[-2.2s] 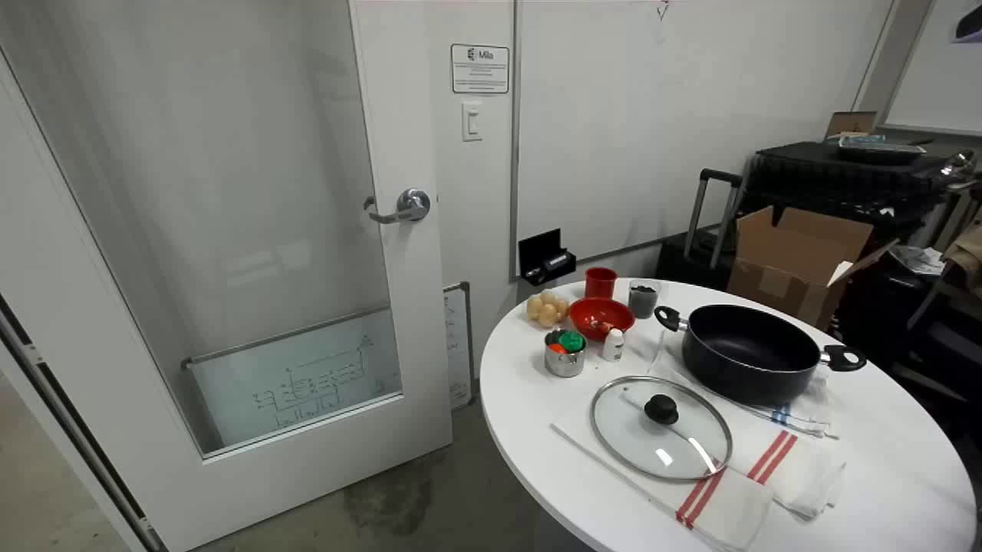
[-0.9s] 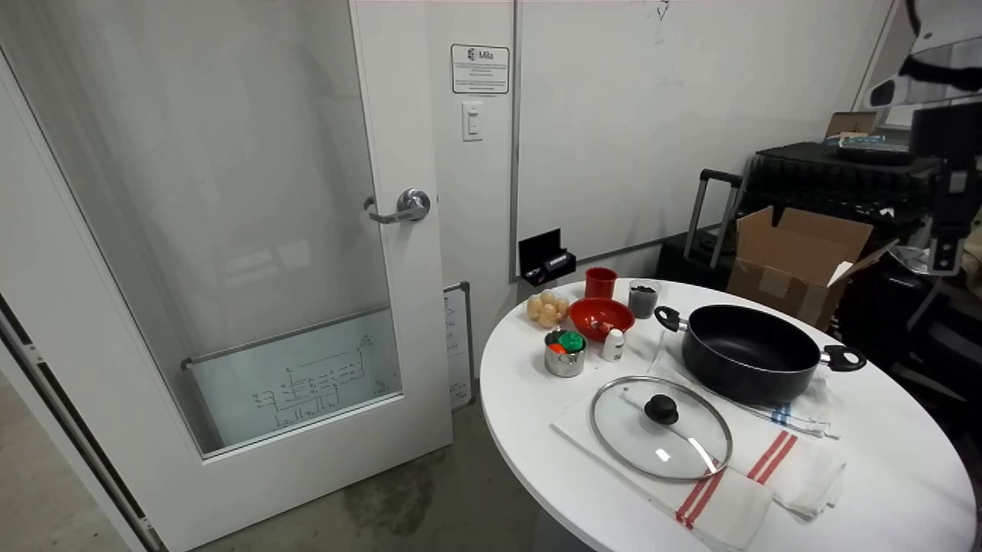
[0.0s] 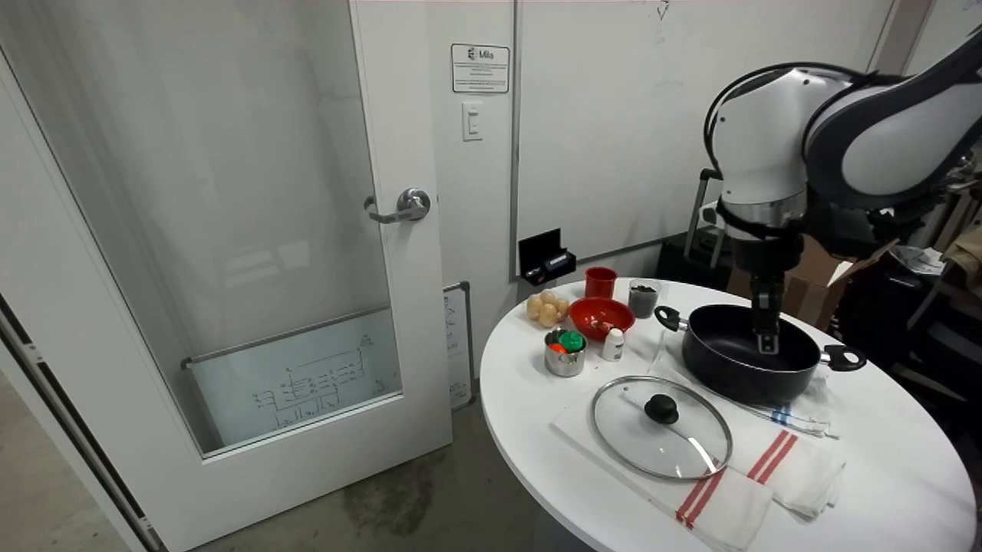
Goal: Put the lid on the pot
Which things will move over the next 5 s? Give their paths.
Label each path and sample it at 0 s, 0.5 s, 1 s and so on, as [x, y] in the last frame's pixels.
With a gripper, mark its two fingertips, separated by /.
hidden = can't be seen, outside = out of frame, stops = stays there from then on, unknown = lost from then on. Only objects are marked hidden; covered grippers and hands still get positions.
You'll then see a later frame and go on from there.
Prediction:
glass lid with black knob: [661, 428] [661, 428] [661, 428] [661, 428] [661, 428] [661, 428] [661, 428] [661, 428] [657, 425] [650, 407] [664, 373]
gripper: [770, 315]/[767, 349] [719, 346]/[714, 381] [693, 369]/[687, 403] [676, 381]/[670, 415] [673, 386]/[666, 419] [668, 385]/[662, 418] [669, 387]/[663, 420] [665, 398]/[662, 416] [663, 397]/[660, 414] [654, 380]/[651, 397] [661, 348]/[658, 365]

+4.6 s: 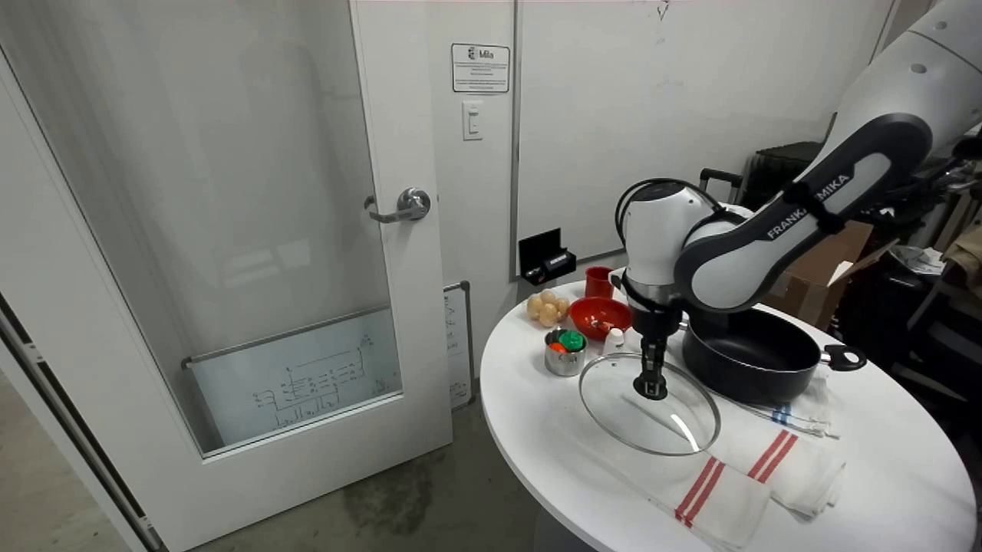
glass lid with black knob: [649, 403] [668, 365] [692, 332] [729, 315] [753, 310] [765, 316] [757, 323] [754, 328] stops
gripper: [654, 375]/[651, 392] [664, 339]/[661, 356] [696, 302]/[691, 316] [738, 287]/[729, 299] [764, 283]/[752, 293] [774, 293]/[762, 303] [767, 300]/[755, 310] [761, 306]/[749, 315] stops

